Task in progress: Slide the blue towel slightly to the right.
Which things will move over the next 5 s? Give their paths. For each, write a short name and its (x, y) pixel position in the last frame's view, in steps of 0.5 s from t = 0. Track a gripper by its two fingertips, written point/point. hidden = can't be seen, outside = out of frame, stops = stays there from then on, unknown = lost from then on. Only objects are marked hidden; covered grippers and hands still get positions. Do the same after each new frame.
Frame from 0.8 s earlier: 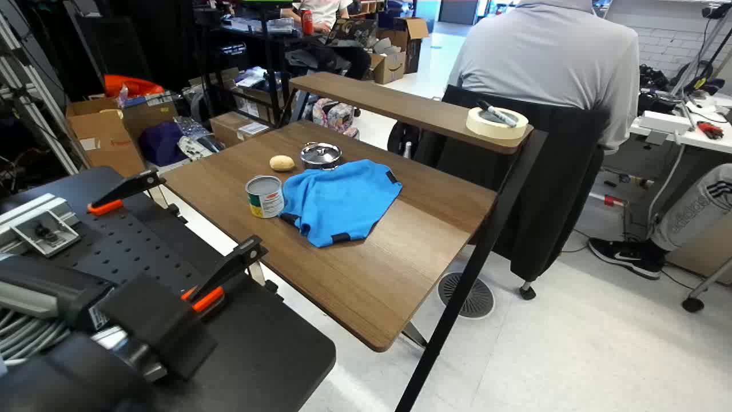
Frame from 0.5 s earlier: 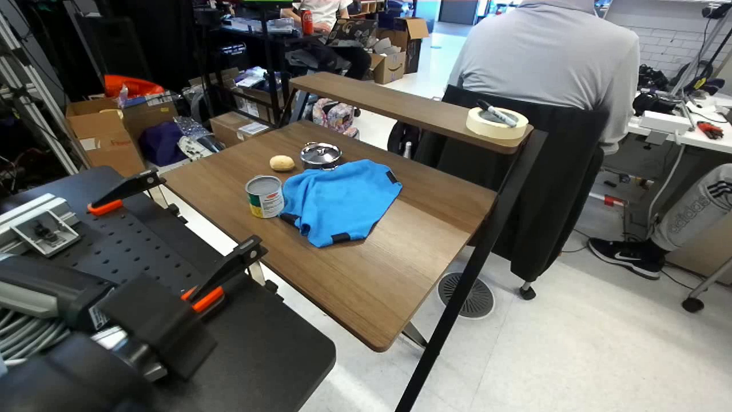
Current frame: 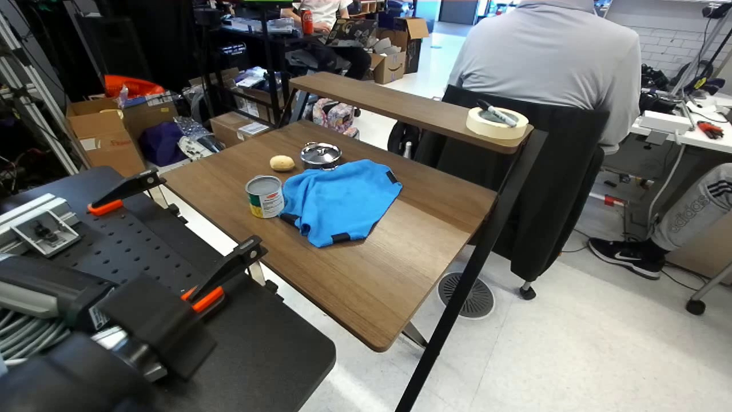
blue towel: (340, 200) (340, 200) (340, 200) (340, 200) (340, 200) (340, 200) (340, 200) (340, 200) (340, 200) (341, 201) (357, 205)
gripper: outside outside (321, 73)/(269, 69) (338, 132)/(291, 123) (338, 138)/(292, 130) (330, 171)/(288, 161) (326, 185)/(287, 176) (336, 184)/(300, 175) (341, 192)/(307, 183) (345, 197)/(311, 188) (358, 197)/(324, 187)

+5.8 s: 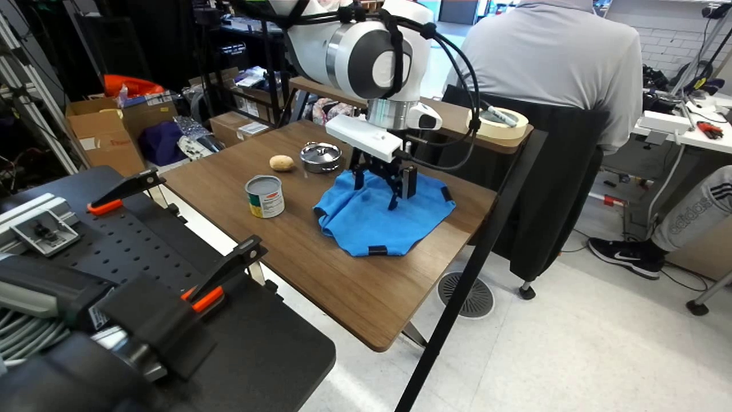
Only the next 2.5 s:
blue towel: (383, 212) (400, 223) (399, 232) (396, 243) (383, 259) (372, 270)
gripper: (392, 210)/(360, 193) (410, 222)/(378, 203) (410, 242)/(377, 221) (411, 251)/(377, 230) (400, 265)/(364, 242) (387, 278)/(349, 253)

